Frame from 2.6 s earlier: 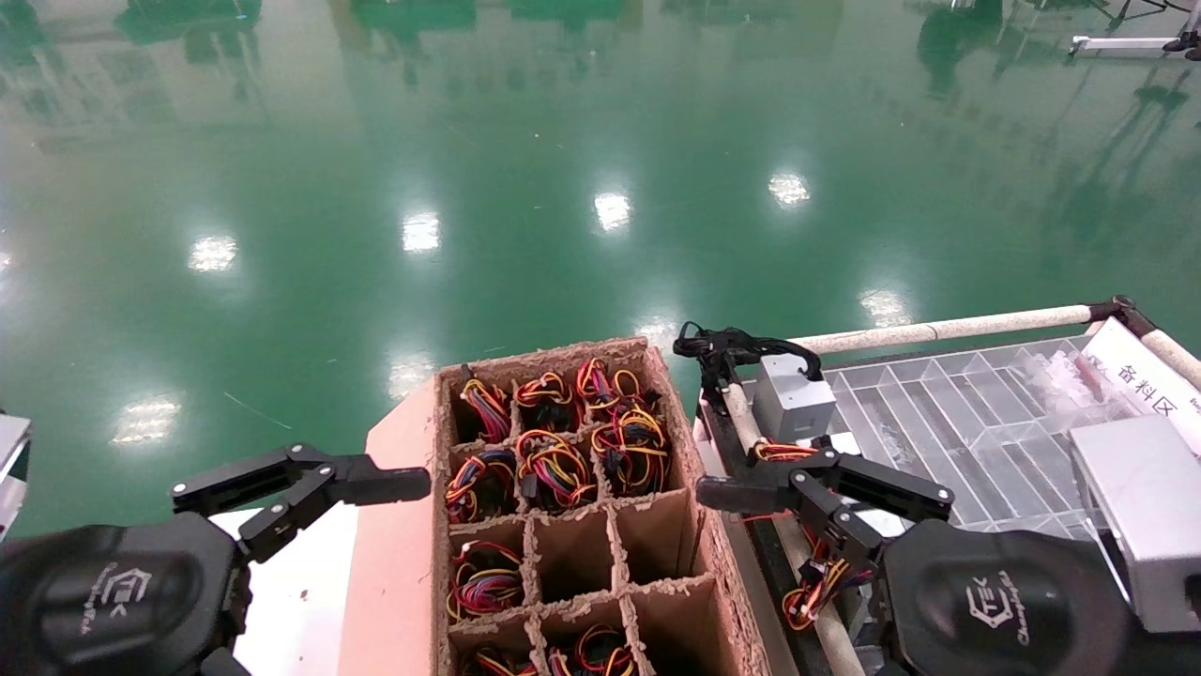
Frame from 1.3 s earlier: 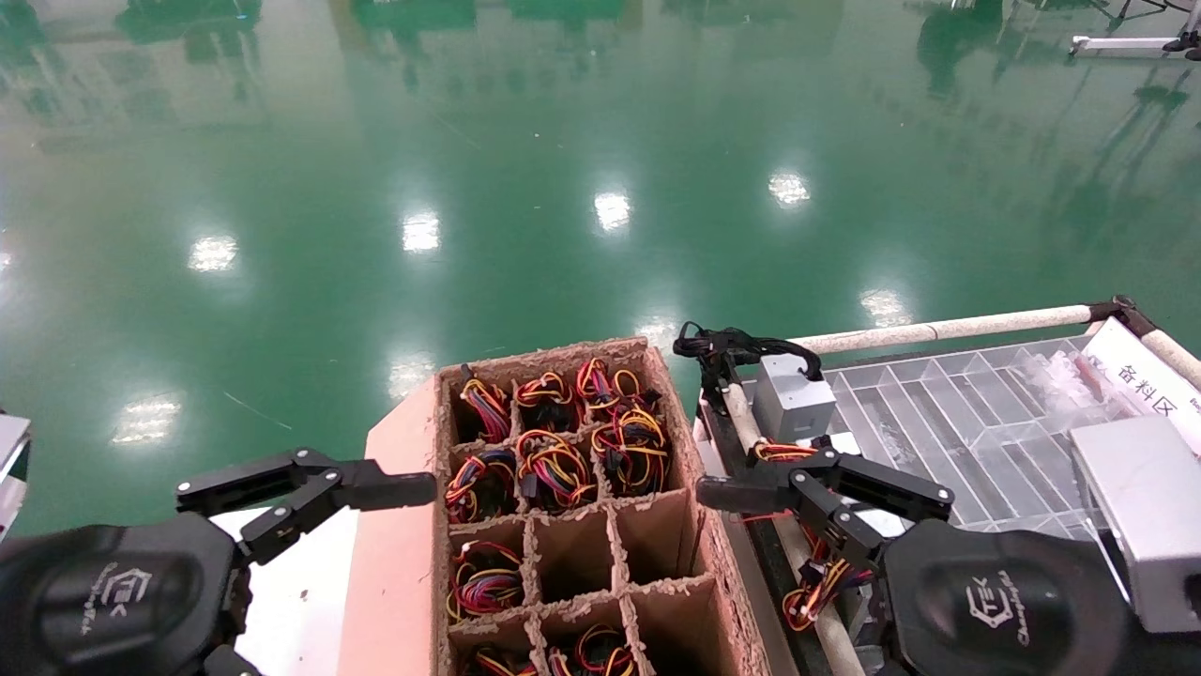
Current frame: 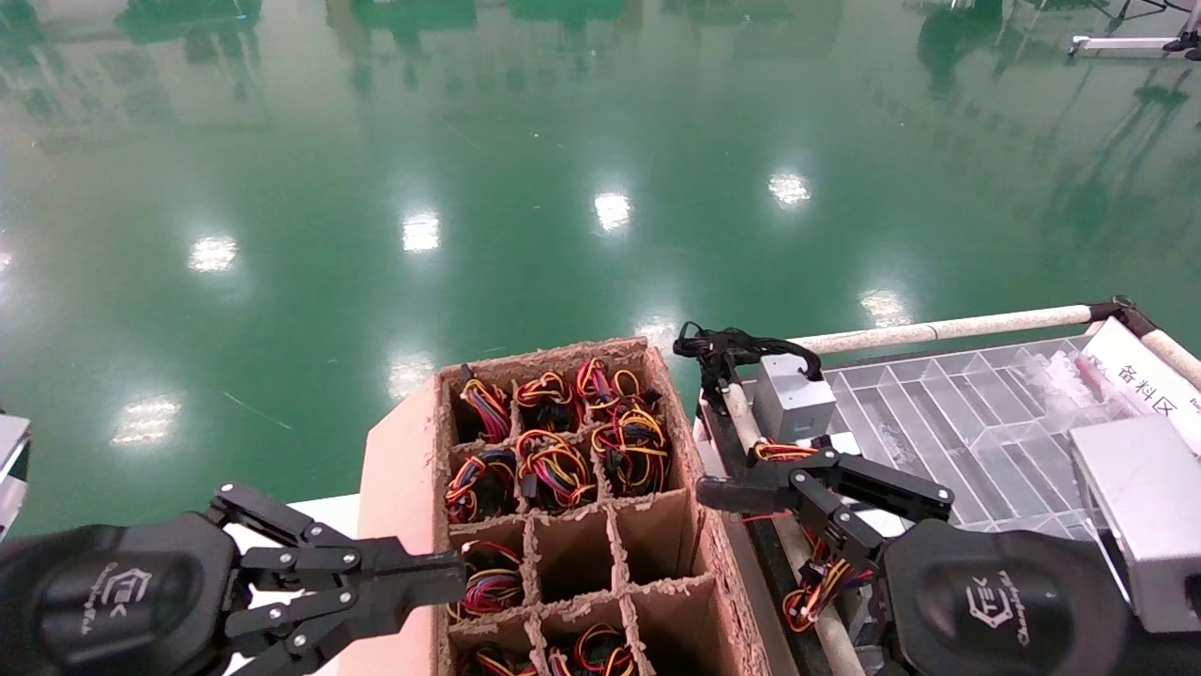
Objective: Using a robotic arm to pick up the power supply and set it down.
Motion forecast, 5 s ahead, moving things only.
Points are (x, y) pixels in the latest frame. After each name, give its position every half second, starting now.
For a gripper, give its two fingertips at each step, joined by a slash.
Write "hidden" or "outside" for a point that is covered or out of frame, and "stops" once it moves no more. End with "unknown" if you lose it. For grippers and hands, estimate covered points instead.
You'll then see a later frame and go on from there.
grey power supply with coloured cables: (557, 484) (557, 484) (557, 484) (557, 484) (557, 484) (557, 484) (557, 483) (547, 459) (546, 407) (625, 347) (832, 384)
robot's left gripper: (462, 583)/(462, 558) (462, 577)/(462, 563) (460, 600)/(459, 543) (445, 651)/(445, 507) outside/(429, 486) stops
robot's right gripper: outside/(709, 537) (682, 570)/(702, 463) (627, 527)/(649, 447) (574, 511)/(599, 441) (560, 490)/(584, 434) (558, 490)/(571, 458) (560, 485)/(563, 475) (554, 439)/(556, 436) (548, 349)/(550, 345) (657, 234)/(658, 229) (896, 250)/(898, 244)

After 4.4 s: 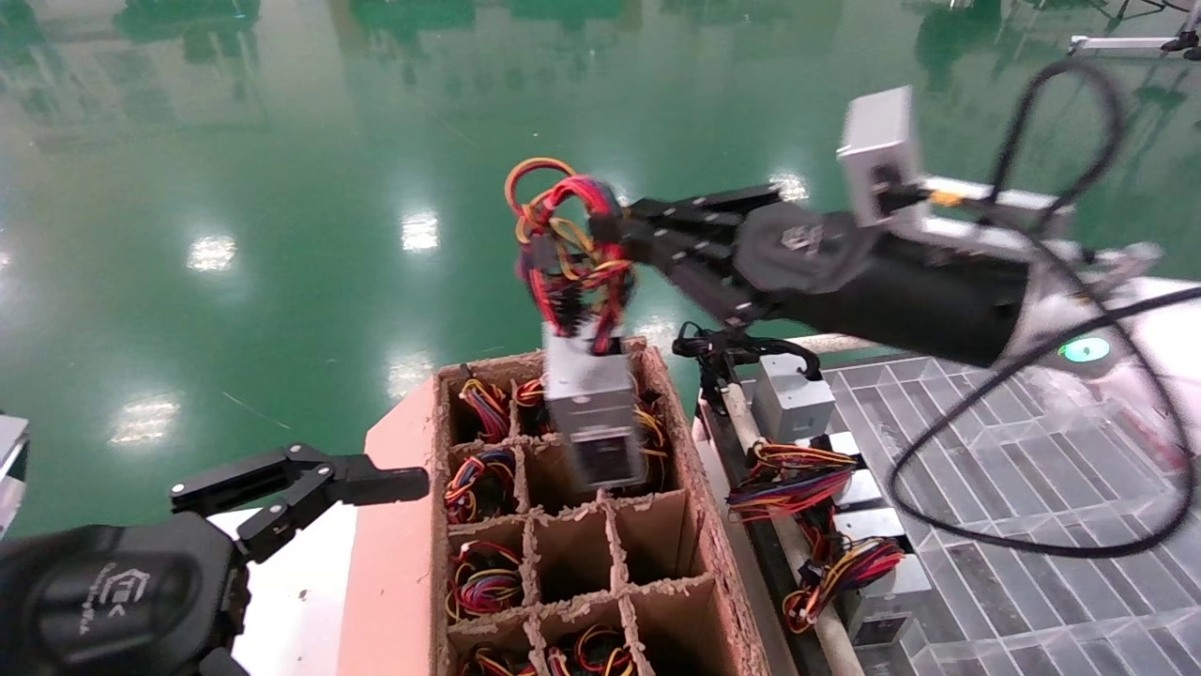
grey power supply with coloured cables: (584, 340) (791, 376) (998, 413) (1059, 519) (1013, 599) (919, 623) (906, 625) (953, 637) (968, 652) (950, 654) (931, 657)
robot's right gripper: (622, 247)/(624, 243) (844, 240)/(846, 234) (1064, 316)/(1066, 310) (1132, 440)/(1134, 435) (1052, 542)/(1054, 537) (952, 578)/(953, 572) (941, 580)/(942, 576) (989, 608)/(990, 604) (1006, 630)/(1008, 625) (998, 625)/(1001, 618) (978, 567)/(987, 538)

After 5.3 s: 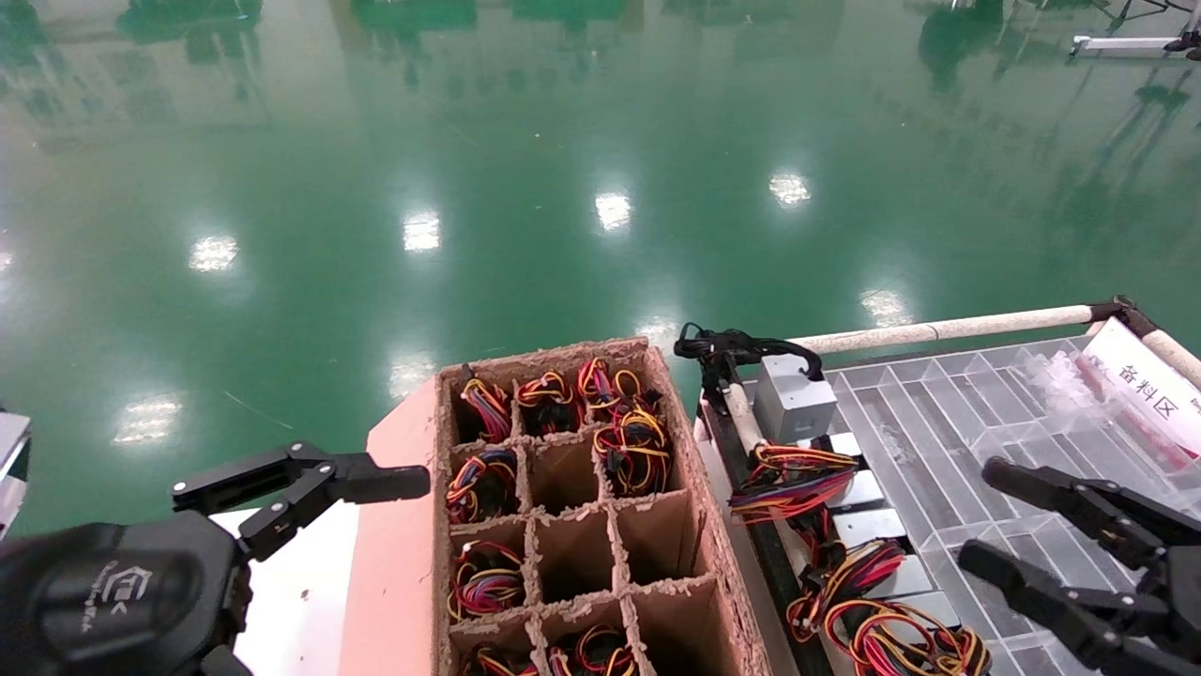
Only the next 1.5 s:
robot's right gripper: (949, 564)/(961, 511) (884, 597)/(892, 499) (817, 635)/(819, 503) outside/(746, 523)

